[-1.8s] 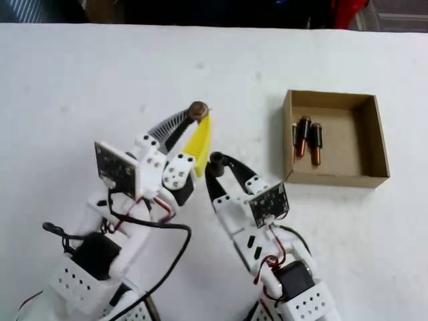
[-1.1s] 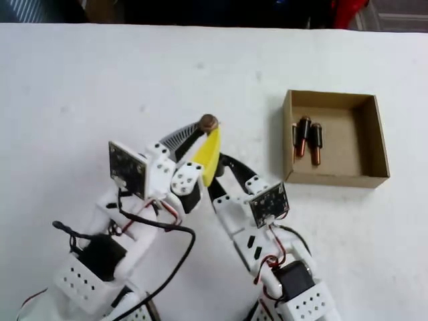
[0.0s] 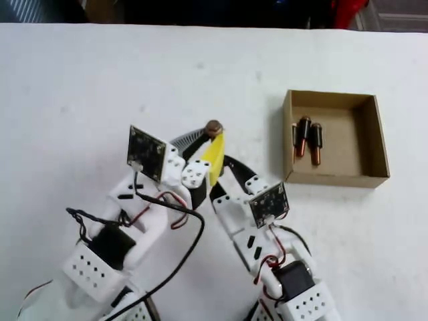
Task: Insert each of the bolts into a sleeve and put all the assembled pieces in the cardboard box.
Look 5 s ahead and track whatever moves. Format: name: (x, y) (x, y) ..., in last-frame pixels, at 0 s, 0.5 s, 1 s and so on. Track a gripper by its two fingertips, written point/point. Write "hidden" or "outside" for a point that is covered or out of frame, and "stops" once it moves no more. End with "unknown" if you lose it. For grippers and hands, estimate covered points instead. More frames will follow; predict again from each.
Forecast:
copper bolt: (213, 134) (214, 141) (216, 146) (217, 148) (217, 154) (217, 161) (217, 164) (217, 165) (225, 164) (253, 159) (283, 160)
black sleeve: (217, 165) (217, 165) hidden hidden (217, 167) (217, 167) (217, 168) (217, 170) (225, 169) (253, 165) (282, 165)
left gripper: (207, 130)/(223, 132) (208, 136)/(223, 139) (210, 140)/(225, 144) (211, 142)/(225, 146) (212, 144)/(235, 156) (205, 140)/(239, 158) (172, 122)/(208, 136) (121, 113)/(126, 114) (123, 141)/(126, 142) (124, 161)/(127, 161) (107, 175)/(110, 175)
right gripper: (209, 165)/(223, 156) (209, 165)/(223, 157) (208, 166)/(223, 158) (208, 166)/(223, 158) (208, 165)/(223, 158) (207, 165)/(223, 158) (207, 165)/(224, 158) (207, 167)/(224, 160) (215, 165)/(232, 159) (244, 161)/(260, 157) (273, 161)/(290, 160)

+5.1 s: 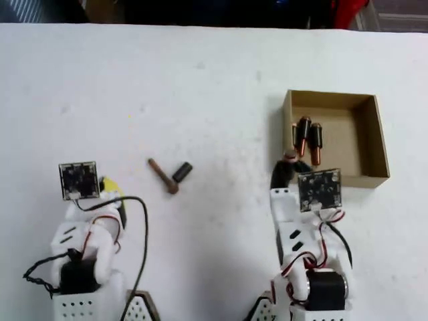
copper bolt: (289, 160) (313, 137) (325, 138) (336, 138) (334, 138) hidden hidden hidden hidden hidden hidden
black sleeve: (288, 165) (312, 141) hidden hidden hidden hidden hidden hidden hidden hidden hidden
left gripper: (102, 177)/(106, 177) (101, 187)/(104, 186) (104, 194)/(108, 193) (107, 201)/(111, 201) (107, 201)/(111, 201) (107, 201)/(111, 201) (102, 201)/(106, 201) stops
right gripper: (279, 162)/(296, 161) (303, 141)/(320, 141) (316, 137)/(332, 138) (330, 132)/(344, 134) (328, 131)/(343, 134) (325, 130)/(346, 132) (311, 111)/(331, 110) (299, 90)/(317, 87) (279, 51)/(298, 48) (280, 28)/(299, 25) (280, 55)/(299, 52)

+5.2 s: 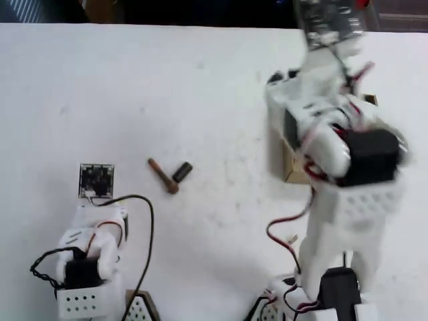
left gripper: (100, 201)/(104, 201) (97, 202)/(101, 202) (94, 202)/(98, 202) (87, 203)/(91, 203) (87, 203)/(91, 203) (85, 204)/(89, 204) (79, 205)/(83, 205) stops
right gripper: (276, 74)/(294, 70) (236, 135)/(251, 126) (196, 162)/(210, 151) (193, 170)/(209, 160) (177, 179)/(193, 169) (175, 172)/(194, 170) (171, 167)/(190, 171) (173, 165)/(191, 173) (175, 165)/(191, 175) stops

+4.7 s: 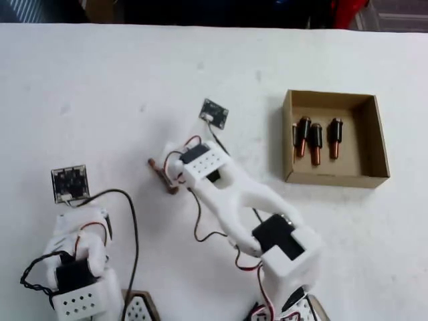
right gripper: (175, 167)/(189, 177) (176, 167)/(188, 176) (199, 176)/(212, 177) (218, 184)/(232, 178) (222, 186)/(235, 177) (223, 187)/(234, 177) (227, 185)/(238, 175) (234, 178)/(245, 168) (242, 178)/(254, 167) (248, 181)/(260, 171) (252, 183)/(265, 173)

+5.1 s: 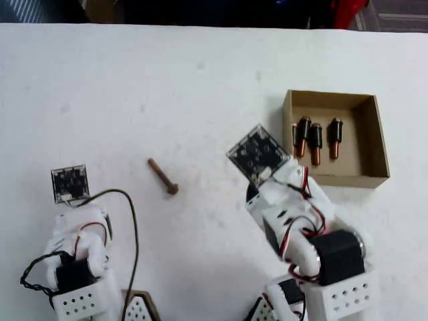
left gripper: (79, 205)/(83, 205) (80, 205)/(84, 205) (80, 204)/(84, 204) (82, 200)/(86, 201) (83, 193)/(87, 195) (83, 184)/(86, 188) (83, 175)/(86, 180) (97, 169)/(98, 174) (119, 170)/(119, 177) (142, 165)/(139, 176) (154, 163)/(148, 180)
right gripper: (253, 183)/(266, 173) (261, 180)/(275, 172) (269, 177)/(284, 170) (271, 173)/(287, 170) (271, 172)/(289, 170) stops

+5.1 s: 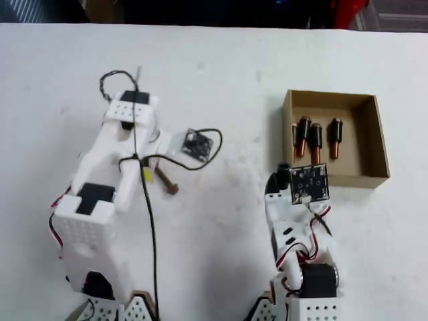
copper bolt: (163, 177) (163, 177) (163, 177) (163, 177) (163, 174) (163, 175) hidden (148, 164) (149, 168) stops
left gripper: (156, 163)/(149, 181) (171, 170)/(160, 187) (173, 170)/(163, 184) (173, 175)/(162, 191) (171, 177)/(165, 187) (171, 174)/(166, 185) (171, 150)/(170, 159) (146, 154)/(157, 156) (145, 159)/(155, 160) stops

